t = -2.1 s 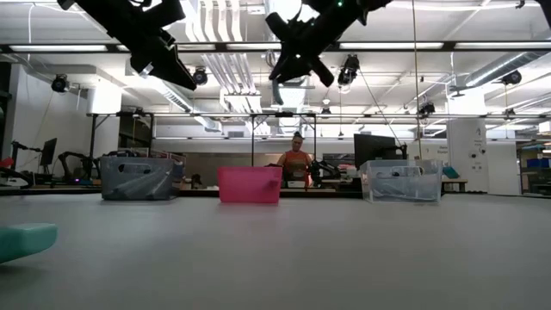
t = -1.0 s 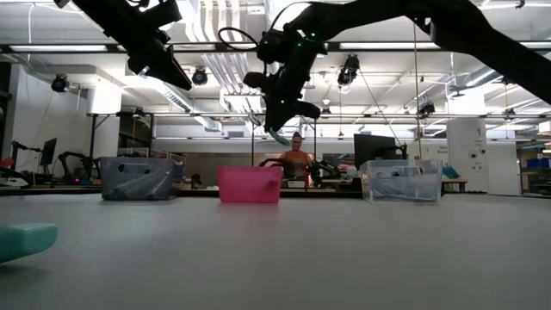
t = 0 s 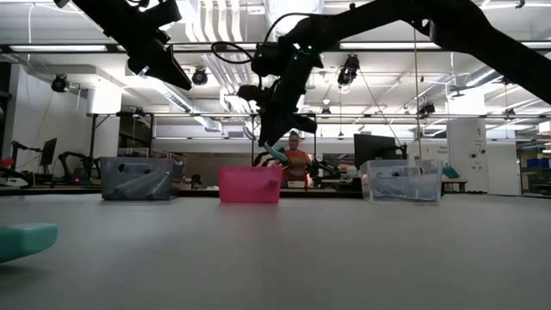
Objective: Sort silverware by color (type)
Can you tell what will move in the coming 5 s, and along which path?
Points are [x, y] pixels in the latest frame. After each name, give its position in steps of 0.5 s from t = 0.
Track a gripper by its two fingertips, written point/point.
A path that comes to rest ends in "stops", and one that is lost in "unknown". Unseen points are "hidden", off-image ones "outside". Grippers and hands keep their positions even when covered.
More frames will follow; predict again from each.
robot's left gripper: [190, 84]/[190, 87] [190, 84]/[190, 87] [190, 84]/[190, 87] [190, 84]/[190, 87] [190, 84]/[190, 87] [190, 84]/[190, 87] [190, 84]/[190, 87] [189, 84]/[190, 87] [189, 89]/[188, 89] [176, 92]/[176, 89] [136, 73]/[134, 60]
robot's right gripper: [264, 145]/[266, 146] [258, 152]/[260, 153] [253, 153]/[257, 155] [253, 154]/[258, 156] [254, 154]/[258, 156] [258, 155]/[262, 157] [261, 159]/[268, 161] [263, 142]/[266, 144] [283, 113]/[283, 116] [296, 76]/[296, 81] [304, 88]/[304, 93]

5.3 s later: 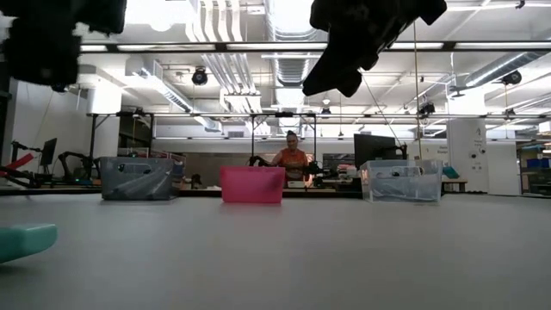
robot's left gripper: [73, 71]/[73, 54] outside outside outside outside outside outside outside outside outside outside
robot's right gripper: [305, 87]/[304, 92] [295, 63]/[293, 66] [295, 76]/[293, 78] [285, 72]/[284, 73] [283, 69]/[282, 70] stops

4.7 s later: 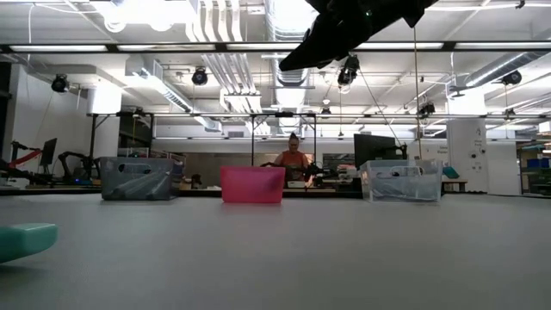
teal-handled spoon: hidden [13, 156] [113, 130] [181, 95] [188, 92] [189, 94] [193, 95] [207, 101] [238, 115] [269, 128] [281, 131]
robot's left gripper: outside outside [130, 127]/[131, 127] [202, 85]/[202, 85] [195, 90]/[195, 91] [197, 90]/[198, 91] [206, 88]/[207, 89] [209, 87]/[210, 89] [209, 82]/[211, 87] [222, 52]/[219, 50] [241, 57]/[242, 53]
robot's right gripper: [281, 66]/[280, 67] [283, 69]/[282, 71] [285, 74]/[285, 77] [271, 93]/[273, 95] [258, 65]/[259, 66] [236, 56]/[248, 68] [229, 55]/[241, 66] [237, 68]/[237, 68] [252, 90]/[252, 90] [282, 84]/[282, 84] [277, 69]/[277, 69]

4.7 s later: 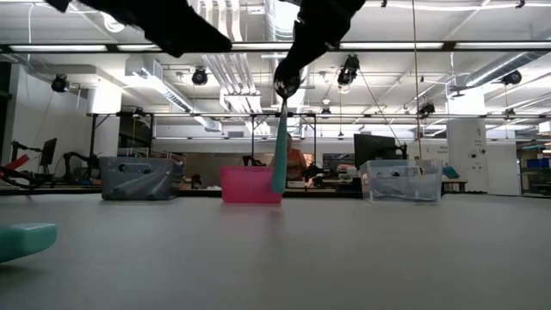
teal-handled spoon: [282, 133] [281, 130] [281, 127] [282, 127] [281, 124] [268, 103] [255, 82] [243, 61] [244, 54] [247, 48] [249, 48]
robot's left gripper: [228, 45]/[226, 42] [250, 70]/[252, 65] [279, 84]/[284, 77] [287, 79]/[287, 79] [284, 81]/[284, 81] [261, 73]/[262, 73] [249, 46]/[249, 46] [233, 35]/[233, 35] [233, 30]/[233, 30] [236, 23]/[236, 23] [236, 22]/[236, 22]
robot's right gripper: [280, 78]/[280, 78] [277, 69]/[277, 69] [280, 71]/[280, 71] [281, 73]/[281, 73] [280, 69]/[282, 69] [287, 49]/[292, 52] [263, 70]/[276, 76] [253, 72]/[267, 73] [245, 76]/[260, 77] [247, 79]/[262, 80] [252, 80]/[258, 80]

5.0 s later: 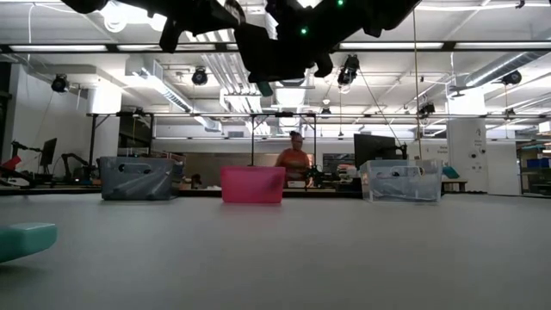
teal-handled spoon: [249, 48] [251, 50] [257, 61] [264, 77] [272, 108] [268, 132] [278, 157] [276, 158] [273, 158] [268, 159] hidden
robot's left gripper: [236, 22]/[236, 22] [235, 26]/[236, 25] [226, 39]/[234, 32] [190, 44]/[198, 39] [177, 35]/[185, 32] [168, 34]/[176, 32] [168, 37]/[175, 36] stops
robot's right gripper: [252, 80]/[258, 80] [255, 80]/[260, 81] [263, 81]/[267, 82] [272, 87]/[275, 90] [269, 109]/[273, 113] [277, 131]/[282, 134] [283, 153]/[289, 156] [280, 157]/[286, 161] [277, 157]/[282, 160] [273, 156]/[279, 160] [272, 158]/[278, 162]

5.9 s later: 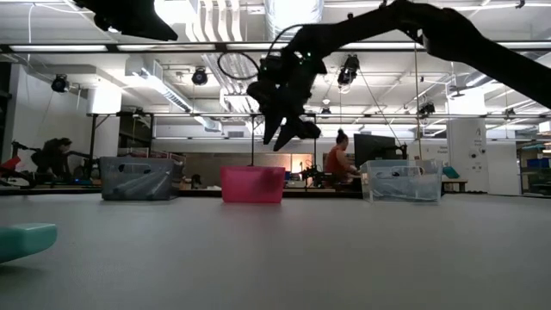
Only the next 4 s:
teal-handled utensil: [22, 241] [22, 241] [22, 241] [22, 241] [22, 241] [22, 241] [22, 241] [29, 238] [59, 225]
robot's left gripper: [169, 39]/[176, 38] [167, 45]/[174, 45] [174, 52]/[176, 44] [154, 60]/[152, 43] [107, 64]/[98, 36] [6, 73]/outside outside outside outside
robot's right gripper: [267, 144]/[275, 150] [237, 120]/[241, 125] [204, 135]/[207, 138] [181, 151]/[183, 154] [194, 128]/[195, 131] [178, 99]/[180, 103] [145, 28]/[150, 37] outside outside

